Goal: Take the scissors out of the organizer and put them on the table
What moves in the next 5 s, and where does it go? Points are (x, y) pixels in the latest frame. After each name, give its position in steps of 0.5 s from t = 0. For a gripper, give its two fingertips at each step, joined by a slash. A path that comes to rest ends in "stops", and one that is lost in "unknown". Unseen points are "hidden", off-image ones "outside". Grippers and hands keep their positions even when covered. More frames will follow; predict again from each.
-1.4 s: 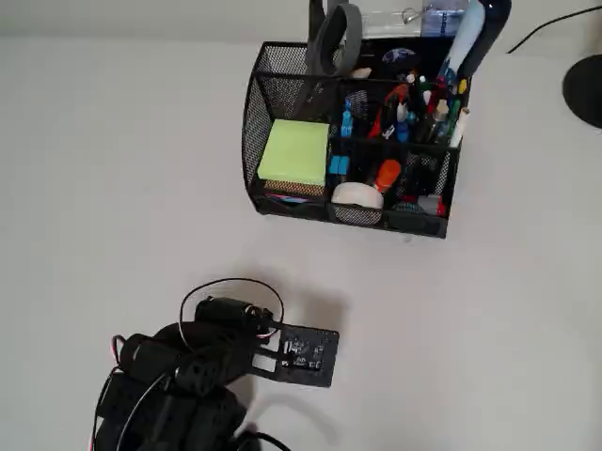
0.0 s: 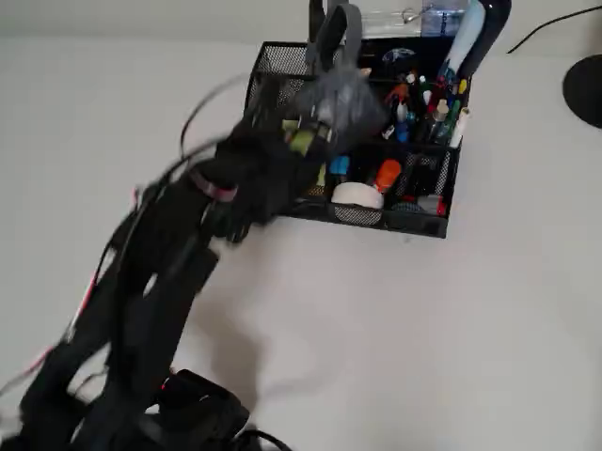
gray-handled scissors: (326, 51) (326, 51) (322, 50) hidden hidden (296, 135) (320, 221) (364, 296) (414, 368) stops
black robot gripper: (303, 160)/(295, 152) (344, 94)/(314, 68) (348, 70)/(318, 45) (330, 64)/(312, 46) (310, 64)/(303, 52) (282, 197)/(284, 184) (299, 250)/(305, 239) (330, 287)/(336, 277) (363, 319)/(369, 310) (359, 321)/(372, 296) (290, 254)/(293, 233)

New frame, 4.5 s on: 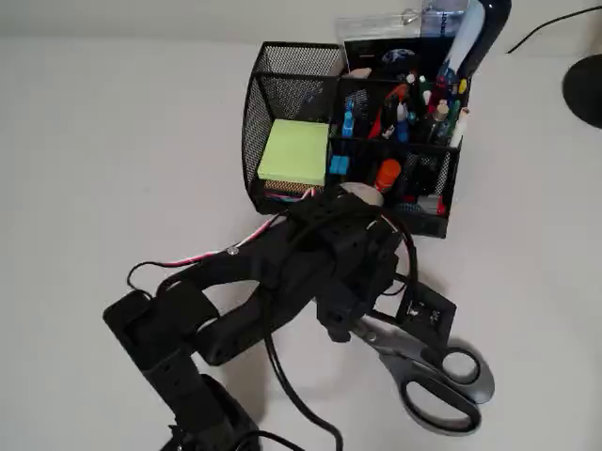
black robot gripper: (359, 321)/(372, 296) (290, 254)/(293, 233) (245, 334)/(245, 324) stops

